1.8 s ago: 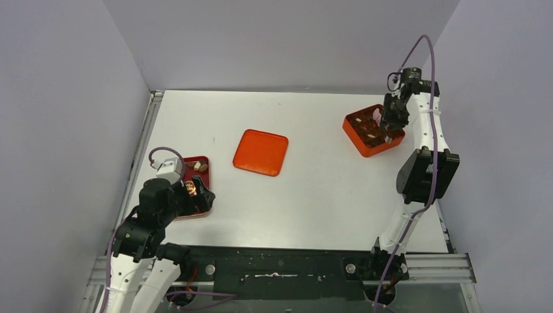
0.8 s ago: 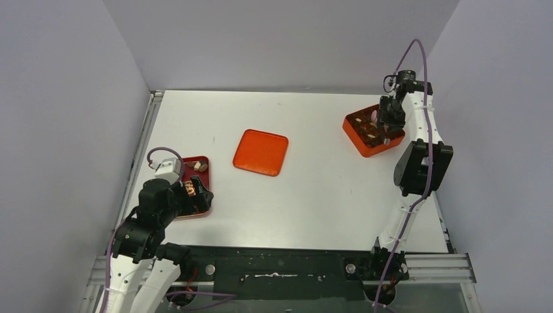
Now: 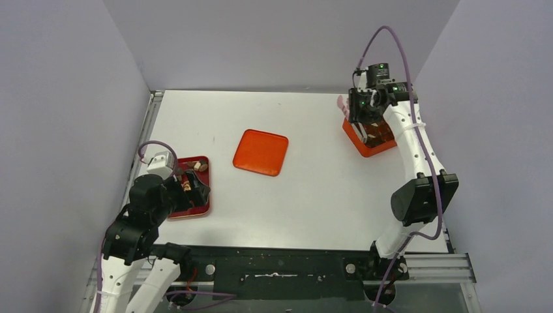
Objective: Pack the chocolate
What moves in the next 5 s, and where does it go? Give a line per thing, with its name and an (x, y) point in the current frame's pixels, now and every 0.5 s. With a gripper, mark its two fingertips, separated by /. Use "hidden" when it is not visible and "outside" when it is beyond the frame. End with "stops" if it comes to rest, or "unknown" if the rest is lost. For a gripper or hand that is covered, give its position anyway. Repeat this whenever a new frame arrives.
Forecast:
pink-tipped tongs: (353, 118) (310, 139) (319, 162) (319, 171) (316, 171) (302, 162) (274, 176) (256, 189) (250, 190) (235, 195) (207, 202)
robot's left gripper: (183, 191)/(209, 187) (181, 185)/(206, 180) (181, 185)/(207, 181) (182, 185)/(207, 181) (182, 185)/(208, 181) (184, 184)/(209, 181) (209, 170)/(229, 165) (216, 172)/(235, 167) (206, 179)/(226, 173) (169, 152)/(193, 145) (151, 166)/(177, 159)
robot's right gripper: (351, 122)/(358, 122) (309, 143)/(316, 140) (317, 168)/(323, 166) (315, 175)/(325, 172) (316, 173)/(323, 172) (313, 173)/(318, 171) (278, 188)/(284, 184) (255, 193)/(261, 187) (253, 194)/(259, 188) (236, 198)/(242, 192) (210, 201)/(215, 194)

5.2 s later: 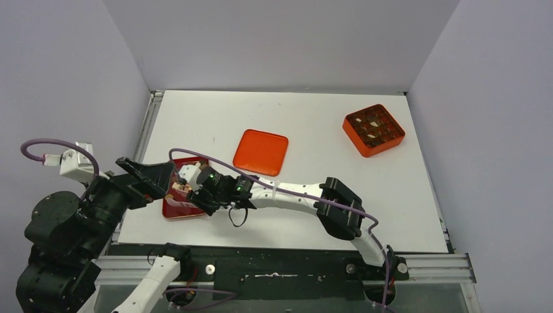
pink-tipped tongs: (194, 206) (189, 206) (188, 206) (188, 204) (200, 197) (232, 162) (290, 139) (339, 132) (376, 136) (385, 136) (385, 135)
caramel-brown chocolate: (169, 198) (167, 195) hidden hidden (177, 184) (208, 144) (275, 117) hidden hidden hidden hidden
robot's left gripper: (147, 170)/(172, 163) (144, 173)/(170, 166) (149, 173)/(174, 166) (148, 173)/(173, 165) (151, 170)/(176, 163) (158, 171)/(183, 163) (183, 179)/(207, 173) (194, 192)/(217, 188) (196, 198)/(219, 195) (196, 195)/(219, 193) (193, 194)/(217, 192)
robot's right gripper: (199, 207)/(203, 200) (195, 210)/(198, 202) (191, 206)/(195, 198) (193, 208)/(195, 203) (203, 206)/(205, 202) (231, 169)/(234, 166) (287, 142)/(291, 141) (345, 132)/(349, 132) (378, 138)/(382, 139) (382, 139)/(386, 140) (381, 140)/(387, 142)

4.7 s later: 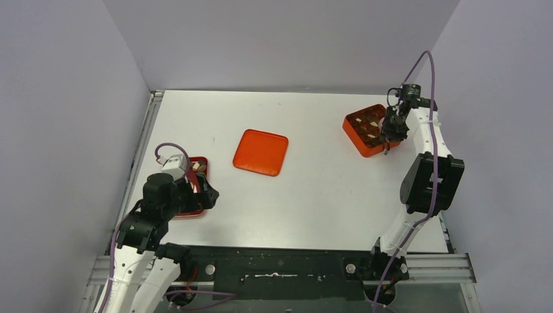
pink-tipped tongs: (385, 135) (385, 134) (378, 134) (335, 131) (293, 132) (253, 157) (217, 181) (206, 187) (195, 193) stops
robot's left gripper: (194, 194)/(218, 192) (192, 194)/(216, 192) (188, 193)/(213, 190) (180, 187)/(205, 181) (164, 173)/(188, 167) (159, 179)/(182, 174) (147, 183)/(170, 177) (138, 185)/(161, 179) stops
robot's right gripper: (382, 140)/(386, 141) (382, 140)/(389, 142) (379, 136)/(385, 137) (340, 132)/(346, 132) (289, 137)/(295, 135) (235, 168)/(240, 163) (219, 190)/(223, 184) (201, 199)/(205, 193) (197, 198)/(201, 190) (197, 199)/(201, 191) (196, 203)/(200, 196)

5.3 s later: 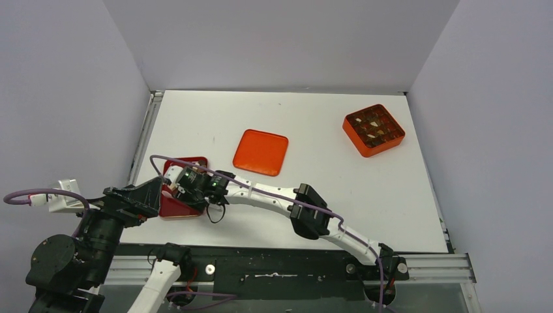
pink-tipped tongs: (190, 200) (191, 198) (192, 196) (192, 195) (189, 193) (193, 199) (190, 200) (188, 198) (193, 193) (219, 169) (270, 149)
white square chocolate: (172, 188) hidden hidden hidden (166, 194) (168, 194) (167, 194) (165, 193) (170, 187) (196, 157) hidden
robot's left gripper: (135, 184)/(159, 177) (133, 184)/(158, 178) (128, 184)/(154, 177) (126, 186)/(152, 179) (131, 186)/(157, 179) (127, 187)/(153, 179) (125, 188)/(152, 180) (125, 187)/(151, 180) (123, 188)/(150, 180) (135, 190)/(163, 182) (181, 189)/(206, 185)
robot's right gripper: (195, 205)/(199, 197) (195, 202)/(199, 194) (195, 201)/(198, 195) (197, 201)/(199, 197) (192, 199)/(194, 195) (194, 203)/(198, 195) (192, 203)/(195, 196) (191, 202)/(193, 196) (197, 199)/(198, 194) (218, 172)/(221, 168) (269, 153)/(272, 150)

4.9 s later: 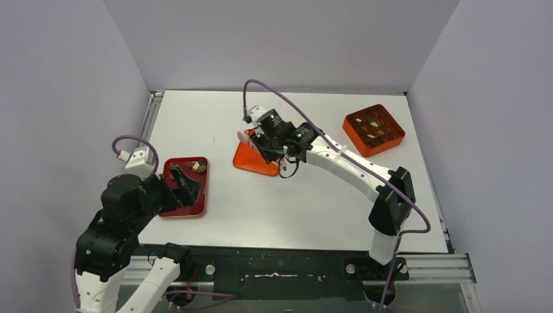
pink-tipped tongs: (262, 150) (318, 138) (373, 134) (386, 140) (392, 142) (392, 142) (393, 139) (382, 133) (340, 129) (282, 135) (230, 148)
robot's left gripper: (174, 187)/(200, 183) (192, 193)/(216, 192) (193, 197)/(217, 197) (193, 196)/(217, 196) (192, 196)/(216, 196) (191, 196)/(216, 196) (190, 195)/(215, 196) (189, 195)/(214, 195) (178, 191)/(204, 189) (153, 188)/(179, 183) (124, 194)/(151, 187)
robot's right gripper: (263, 156)/(266, 153) (318, 143)/(322, 141) (372, 138)/(377, 138) (387, 150)/(392, 151) (390, 151)/(395, 152) (389, 148)/(396, 150) (389, 147)/(396, 148) (385, 138)/(393, 139) (339, 133)/(346, 132) (279, 140)/(284, 137) (231, 155)/(236, 150)

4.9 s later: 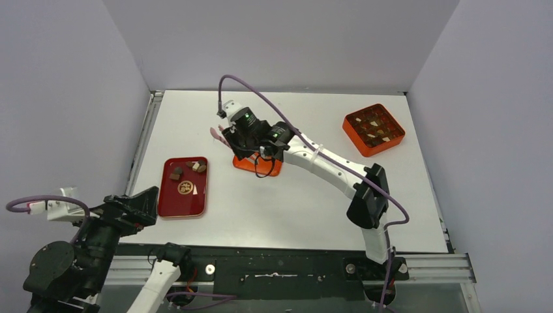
pink-tipped tongs: (233, 145) (214, 165) (212, 172) (210, 172) (209, 174) (207, 177) (204, 181) (229, 168) (276, 142) (322, 116) (385, 119)
robot's left gripper: (128, 194)/(155, 187) (115, 198)/(144, 191) (110, 200)/(140, 193) (111, 201)/(141, 193) (114, 199)/(144, 192) (115, 199)/(144, 191) (114, 199)/(143, 191) (119, 198)/(148, 190) (162, 198)/(188, 191) (191, 201)/(214, 197) (198, 200)/(221, 199)
robot's right gripper: (235, 151)/(240, 147) (215, 169)/(219, 164) (212, 176)/(216, 170) (212, 177)/(216, 171) (214, 178)/(217, 172) (213, 184)/(216, 179) (211, 187)/(213, 183) (216, 185)/(218, 181) (252, 152)/(256, 149) (320, 120)/(324, 119) (385, 120)/(390, 120)

